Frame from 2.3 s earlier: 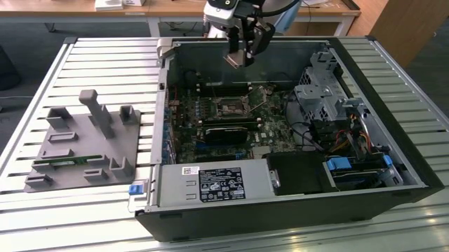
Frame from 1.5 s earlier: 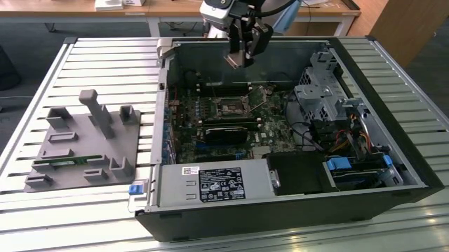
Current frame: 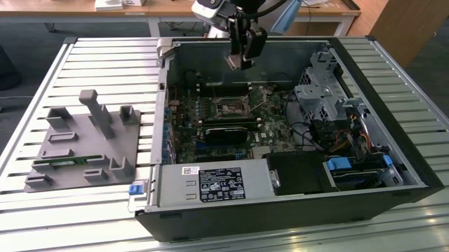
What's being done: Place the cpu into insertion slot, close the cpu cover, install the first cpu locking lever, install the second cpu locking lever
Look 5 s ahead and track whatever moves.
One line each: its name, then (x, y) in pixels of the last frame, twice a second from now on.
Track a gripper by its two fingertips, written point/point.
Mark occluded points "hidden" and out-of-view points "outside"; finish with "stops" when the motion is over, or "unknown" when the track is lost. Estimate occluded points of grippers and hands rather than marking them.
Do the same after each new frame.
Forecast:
silver cpu chip: (238, 60) (238, 61) (239, 62) (239, 63) (239, 65) (239, 67) (239, 69) (238, 71) (238, 73) stops
gripper: (245, 73)/(236, 60) (244, 73)/(237, 61) (244, 74)/(238, 62) (243, 76)/(238, 62) (243, 77)/(238, 64) (243, 80)/(238, 67) (242, 82)/(238, 69) (242, 84)/(238, 71) (242, 85)/(237, 72) stops

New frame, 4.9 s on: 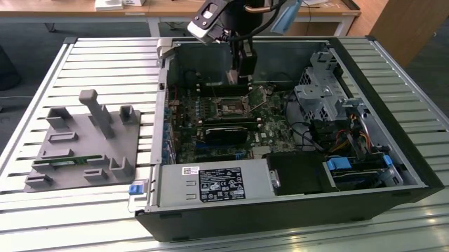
gripper: (242, 88)/(237, 75) (243, 89)/(238, 76) (242, 90)/(238, 77) (242, 90)/(238, 77) (242, 90)/(238, 78) (242, 91)/(238, 78) (242, 92)/(238, 79) (242, 92)/(238, 79) (241, 93)/(237, 80) (241, 95)/(237, 82) (241, 98)/(237, 85)

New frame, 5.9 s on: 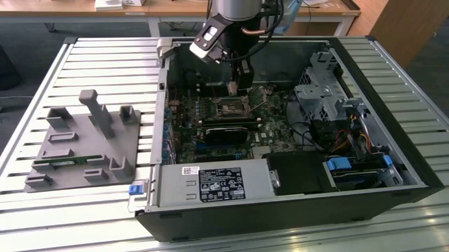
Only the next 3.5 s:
gripper: (241, 99)/(237, 87) (241, 100)/(237, 87) (240, 101)/(237, 88) (240, 102)/(236, 89) (239, 103)/(235, 90) (238, 104)/(235, 91) (237, 105)/(234, 93) (236, 107)/(233, 95)

